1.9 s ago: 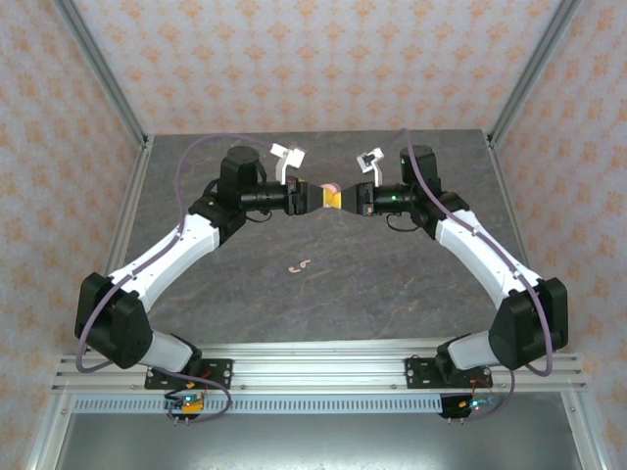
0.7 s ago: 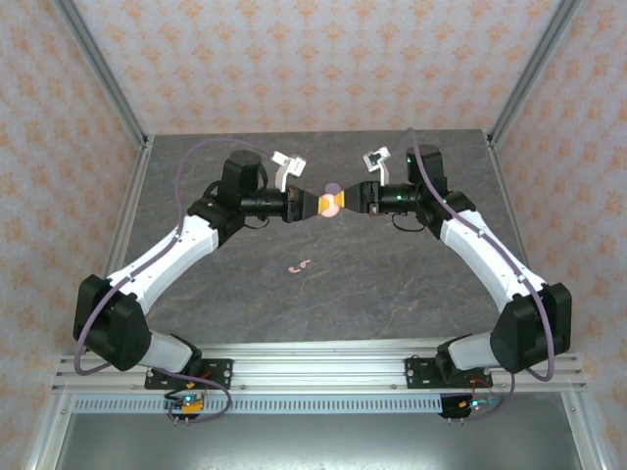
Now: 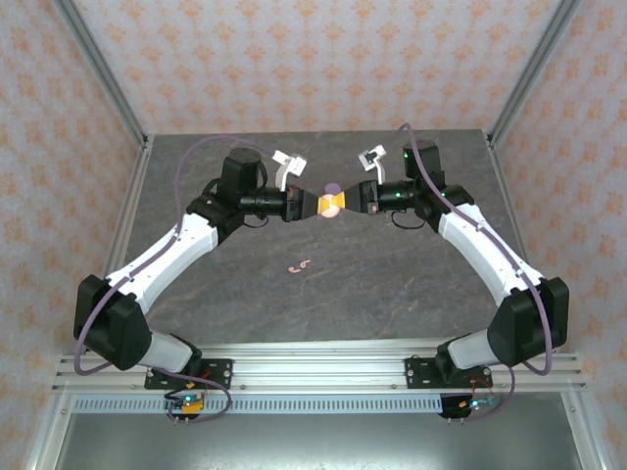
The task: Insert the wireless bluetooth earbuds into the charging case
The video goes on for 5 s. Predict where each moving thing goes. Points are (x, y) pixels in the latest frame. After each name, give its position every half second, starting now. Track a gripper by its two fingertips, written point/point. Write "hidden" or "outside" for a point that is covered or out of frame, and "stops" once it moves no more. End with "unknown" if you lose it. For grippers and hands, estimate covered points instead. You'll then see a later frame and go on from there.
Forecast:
pink charging case: (329, 207) (328, 207) (328, 205) (327, 204) (328, 206) (328, 209) (328, 211) (329, 211) (330, 213) (324, 218) (313, 225)
robot's left gripper: (324, 203)/(327, 204) (324, 204)/(331, 207) (323, 205)/(331, 209) (324, 205)/(331, 209) (329, 209)/(332, 210) (326, 207)/(330, 209) (328, 215)/(331, 220) (328, 214)/(331, 219) (330, 218)/(333, 223) (329, 220)/(332, 225) (314, 228)/(318, 233)
robot's right gripper: (335, 202)/(336, 202) (334, 203)/(335, 203) (334, 200)/(335, 200) (334, 200)/(335, 200) (334, 200)/(335, 200) (335, 204)/(344, 204) (338, 211)/(349, 210) (336, 212)/(348, 210) (338, 209)/(351, 207) (346, 201)/(363, 200) (350, 221)/(368, 223)

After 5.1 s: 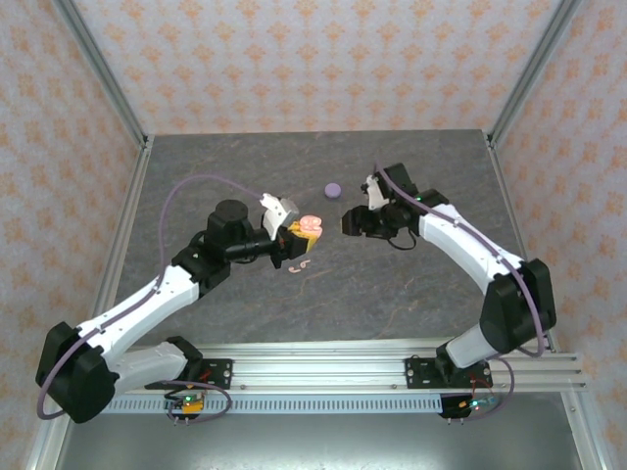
pink charging case: (311, 226) (302, 231) (298, 234) stops
pink earbud: (305, 263) (305, 263) (305, 263) hidden hidden (321, 253) (321, 253) (321, 253) (320, 254) stops
robot's left gripper: (311, 232)/(314, 236) (303, 238)/(306, 243) (299, 239)/(302, 244) stops
robot's right gripper: (345, 229)/(362, 231) (318, 249)/(331, 250) (299, 254)/(307, 253) (294, 268)/(300, 267) (295, 264)/(302, 263) (307, 251)/(315, 250) (316, 236)/(321, 235) (325, 240)/(327, 239) (326, 245)/(328, 245) (323, 253)/(326, 253) (320, 254)/(329, 252)

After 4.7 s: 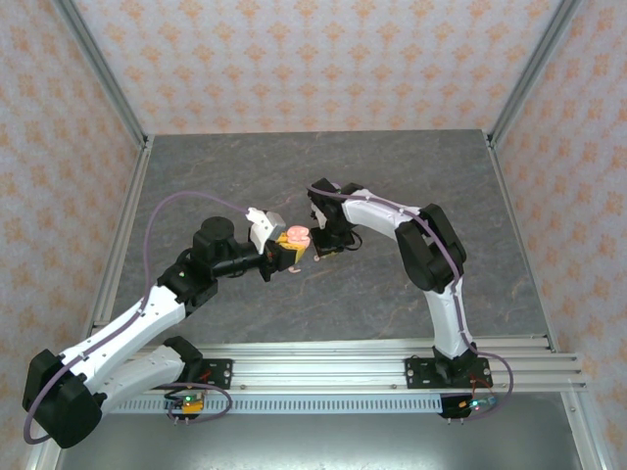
pink earbud: (317, 258) (319, 258) (319, 258) hidden hidden (326, 260) (326, 260) (327, 260) (327, 260) (329, 260) (339, 260)
robot's right gripper: (323, 255)/(327, 254) (316, 256)/(330, 251) (311, 260)/(326, 252) (314, 262)/(327, 254) (318, 259)/(326, 254) (332, 251)/(340, 249) (326, 250)/(341, 247) (321, 252)/(336, 252) (324, 257)/(334, 257) (331, 256)/(336, 256) (350, 255)/(356, 252)

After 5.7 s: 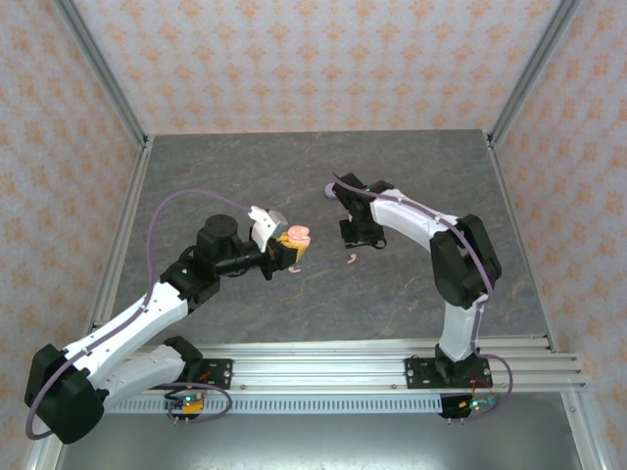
robot's right gripper: (353, 245)/(363, 243) (363, 251)/(367, 251) (360, 256)/(363, 256) (349, 253)/(353, 253) (344, 251)/(351, 250) (329, 253)/(343, 248) (332, 259)/(344, 253) (334, 260)/(344, 255) (335, 259)/(342, 256) (336, 259)/(341, 256) (344, 255)/(349, 254)

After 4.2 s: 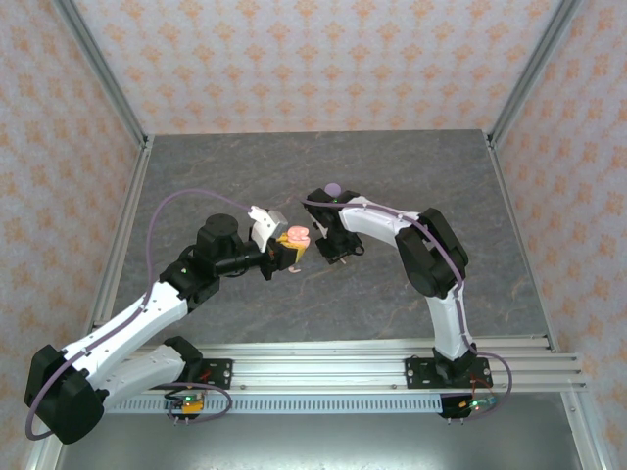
pink charging case: (298, 237) (301, 236) (304, 235) (308, 232) (313, 230) (318, 228) (327, 227) (336, 225) (337, 222) stops
pink earbud: (341, 260) (350, 259) (358, 257) (365, 255) (364, 247) (356, 237) (348, 226) (339, 215) stops
robot's left gripper: (299, 242)/(303, 247) (299, 241)/(303, 246) (303, 239)/(306, 243) (309, 237)/(313, 240) (314, 235)/(319, 238) (317, 232)/(322, 234) (328, 233)/(332, 235) (338, 231)/(341, 233) (339, 227)/(343, 230) stops
robot's right gripper: (335, 259)/(342, 256) (336, 259)/(341, 256) (353, 252)/(359, 251) (360, 251)/(366, 251) (360, 243)/(365, 244) (352, 222)/(357, 223) (344, 209)/(349, 210) (338, 207)/(343, 208) stops

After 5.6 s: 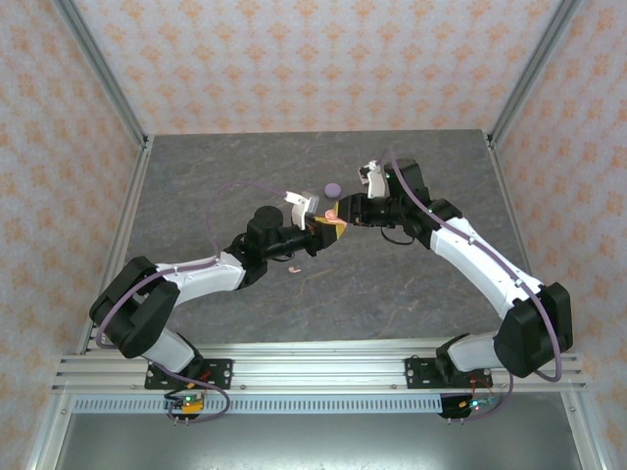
pink charging case: (335, 219) (334, 218) (333, 218) (320, 219) (302, 222) (291, 222) (285, 221) stops
pink earbud: (337, 218) (336, 218) hidden (323, 219) (305, 222) (293, 222) (288, 221) stops
robot's left gripper: (338, 224)/(341, 226) (337, 224)/(340, 226) (335, 223)/(339, 226) (321, 224)/(325, 227) (301, 228)/(306, 232) (289, 228)/(294, 232) (284, 227)/(290, 231) stops
robot's right gripper: (336, 210)/(341, 211) (334, 213)/(342, 214) (335, 215)/(347, 215) (357, 210)/(372, 211) (340, 244)/(354, 244) (317, 273)/(329, 271) (294, 273)/(306, 270) (289, 270)/(300, 266) (289, 276)/(297, 272) (292, 275)/(298, 272) (295, 273)/(298, 272)

